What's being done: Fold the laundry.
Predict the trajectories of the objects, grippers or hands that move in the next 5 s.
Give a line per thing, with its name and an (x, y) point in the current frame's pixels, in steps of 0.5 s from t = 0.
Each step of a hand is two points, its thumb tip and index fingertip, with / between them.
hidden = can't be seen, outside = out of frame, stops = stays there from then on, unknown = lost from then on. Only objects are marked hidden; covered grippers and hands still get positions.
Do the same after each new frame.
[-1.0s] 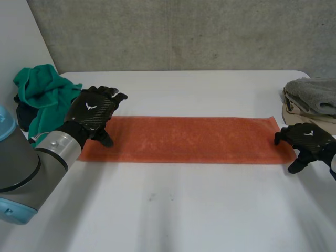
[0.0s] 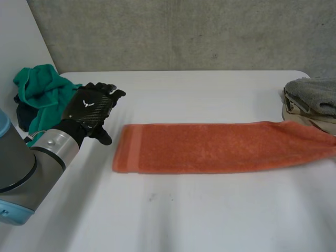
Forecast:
orange towel: (223, 148) (206, 148) (188, 148) (174, 148) (174, 148) (176, 151) (178, 155) (178, 157) (177, 157) (176, 156) (182, 152)
left robot hand: (109, 142)/(124, 94) (123, 146)/(138, 100) (138, 149)/(152, 106) (142, 150)/(155, 110) (117, 142)/(126, 102) (133, 137)/(140, 91) (149, 131)/(154, 80) (156, 168)/(162, 122) (160, 141)/(179, 90) (167, 145)/(198, 93) (166, 146)/(199, 94)
right robot hand: outside outside outside (220, 177)/(204, 141) (222, 170)/(206, 139) (212, 160)/(197, 121) (202, 150)/(187, 103) (212, 163)/(196, 123) (210, 170)/(190, 125) (195, 180)/(176, 142) (199, 179)/(180, 144)

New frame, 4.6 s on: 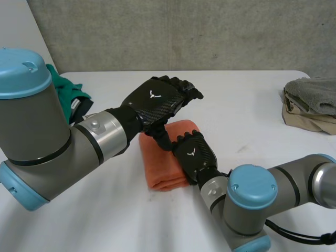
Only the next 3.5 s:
orange towel: (176, 155) (184, 151) (192, 146) (196, 144) stops
left robot hand: (168, 149)/(202, 97) (166, 146)/(198, 93) (164, 142)/(195, 90) (163, 141)/(193, 88) stops
right robot hand: (192, 183)/(174, 147) (201, 178)/(182, 143) (210, 173)/(190, 140) (214, 168)/(195, 136) (215, 164)/(196, 132) (219, 167)/(197, 134) (219, 166)/(195, 131) (217, 160)/(195, 125)

